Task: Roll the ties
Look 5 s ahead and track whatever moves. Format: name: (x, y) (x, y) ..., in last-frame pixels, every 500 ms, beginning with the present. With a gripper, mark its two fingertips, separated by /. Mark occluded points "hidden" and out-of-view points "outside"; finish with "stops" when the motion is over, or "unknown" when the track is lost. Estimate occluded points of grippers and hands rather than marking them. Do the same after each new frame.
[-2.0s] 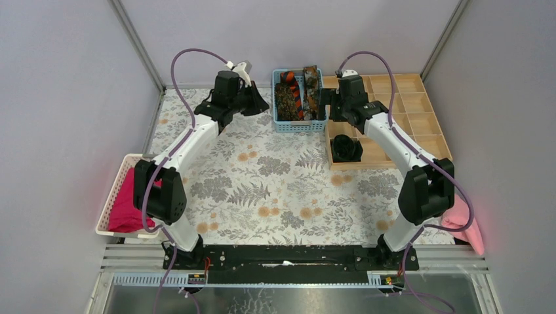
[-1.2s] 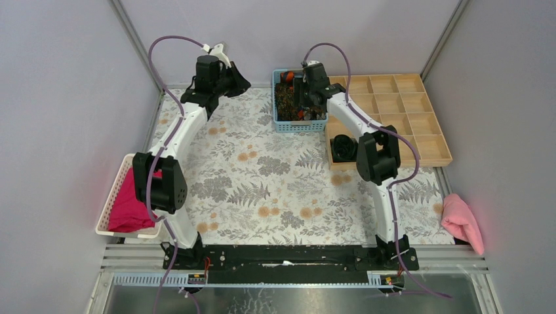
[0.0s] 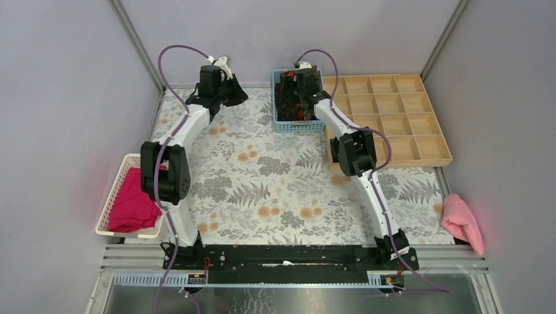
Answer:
brown patterned tie: (288, 101) (288, 101) (292, 101) (312, 94) (336, 141) (328, 201) (310, 196) (314, 188) (313, 186) stops
robot's left gripper: (243, 94)/(245, 94) (240, 98)/(242, 98) (242, 107)/(243, 106) (256, 106)/(257, 105) (282, 129)/(283, 130) (279, 181)/(279, 181) (281, 189)/(281, 189) (287, 197)/(292, 200) (298, 211)/(306, 216) (298, 212)/(298, 212) (270, 189)/(270, 189)
robot's right gripper: (278, 94)/(294, 95) (283, 99)/(288, 99) (286, 98)/(286, 98) (301, 71)/(301, 71) (334, 116)/(334, 116) (322, 187)/(322, 187) (302, 186)/(303, 186) (298, 168)/(317, 167) (322, 152)/(347, 152) (326, 158)/(350, 158) (325, 165)/(347, 165)

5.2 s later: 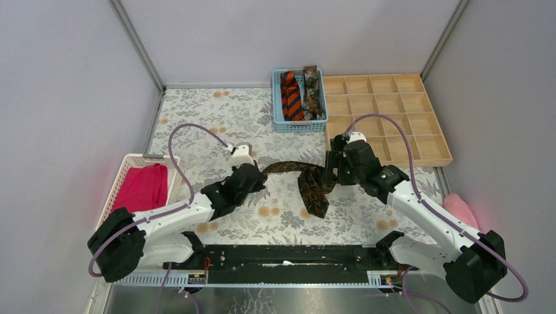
robot's left gripper: (262, 175)/(262, 175) (246, 169)/(246, 169) (247, 170)/(247, 170) (247, 170)/(247, 170) (239, 166)/(239, 166) (227, 165)/(227, 165) (216, 163)/(216, 163) (218, 171)/(218, 171) (213, 178)/(213, 178) (203, 176)/(214, 170) (232, 169)/(232, 169)
robot's right gripper: (323, 175)/(345, 175) (314, 193)/(334, 189) (306, 203)/(326, 198) (314, 205)/(318, 204) (332, 194)/(332, 194) (355, 184)/(355, 184) (374, 182)/(374, 182) (370, 180)/(370, 180) (371, 182)/(386, 178) (366, 166)/(382, 165) (354, 184)/(356, 184)

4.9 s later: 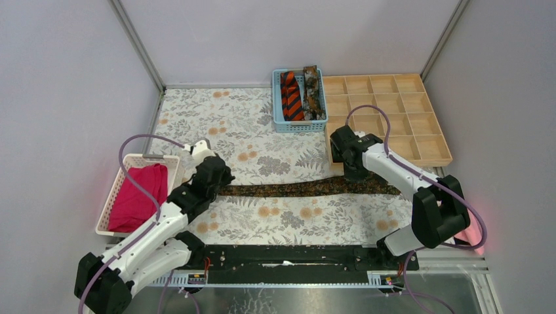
robot's left gripper: (228, 168)/(228, 168) (243, 174)/(243, 174) (245, 173)/(245, 173) (245, 173)/(245, 173) (245, 173)/(245, 173) (244, 174)/(244, 174) (244, 176)/(244, 176) (246, 178)/(246, 178) (247, 177)/(247, 177) (247, 176)/(247, 176) (246, 172)/(246, 172)
robot's right gripper: (355, 181)/(357, 181) (343, 186)/(358, 186) (347, 187)/(355, 188) (348, 185)/(348, 185) (345, 175)/(345, 175) (344, 177)/(344, 177) (331, 174)/(342, 173) (360, 167)/(360, 167) (365, 179)/(365, 179) (381, 199)/(381, 199) (359, 176)/(359, 176)

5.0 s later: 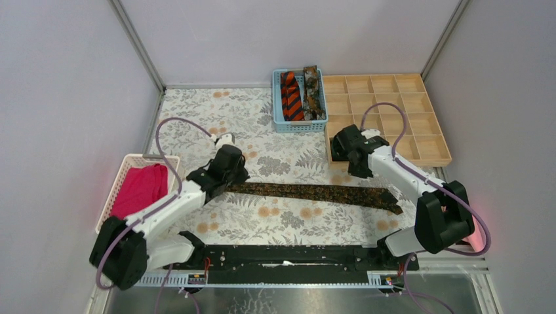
robot's left gripper: (246, 172)/(246, 172) (239, 178)/(239, 178) (235, 185)/(235, 185) (231, 187)/(231, 187) (224, 187)/(224, 187) (233, 184)/(233, 184) (235, 185)/(235, 185) (227, 187)/(227, 187) (225, 187)/(225, 187) (230, 176)/(230, 176) (232, 175)/(232, 175)
robot's right gripper: (361, 176)/(361, 176) (351, 180)/(351, 180) (352, 177)/(352, 177) (355, 178)/(355, 178) (359, 184)/(359, 184) (359, 183)/(359, 183) (359, 182)/(359, 182) (359, 183)/(359, 183) (358, 184)/(358, 184) (342, 199)/(342, 199) (344, 202)/(344, 202)

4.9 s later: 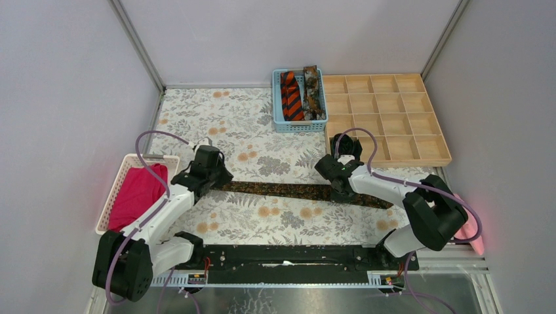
brown patterned tie: (316, 192) (316, 192) (316, 192) (316, 192) (316, 192) (316, 192) (316, 192) (316, 198) (322, 202) (326, 196) (330, 185)
robot's right gripper: (342, 202)/(342, 202) (356, 207)/(356, 207) (349, 197)/(349, 197) (336, 194)/(336, 194) (334, 194)/(334, 194) (332, 192)/(332, 192) (332, 197)/(332, 197) (338, 200)/(338, 200) (368, 213)/(368, 213) (374, 205)/(374, 205) (367, 182)/(367, 182)

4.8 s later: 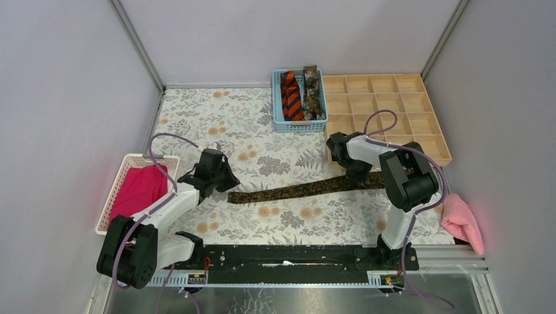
brown patterned tie: (328, 186) (332, 184) (335, 183) (339, 182) (339, 182) (339, 182) (339, 182) (345, 182) stops
robot's left gripper: (239, 182)/(239, 182) (239, 182)/(239, 182) (238, 176)/(238, 176) (223, 136)/(224, 135) (190, 112)/(192, 110) (165, 120)/(167, 118) (167, 131)/(169, 128) (176, 135)/(177, 133) (206, 148)/(206, 148) (242, 160)/(242, 160) (251, 163)/(251, 163)
robot's right gripper: (366, 186)/(366, 186) (371, 182)/(371, 182) (367, 176)/(367, 176) (319, 171)/(328, 171) (264, 189)/(275, 184) (233, 199)/(244, 193) (234, 201)/(240, 197) (243, 198)/(243, 198) (245, 192)/(246, 192) (252, 197)/(252, 197) (253, 194)/(254, 194)

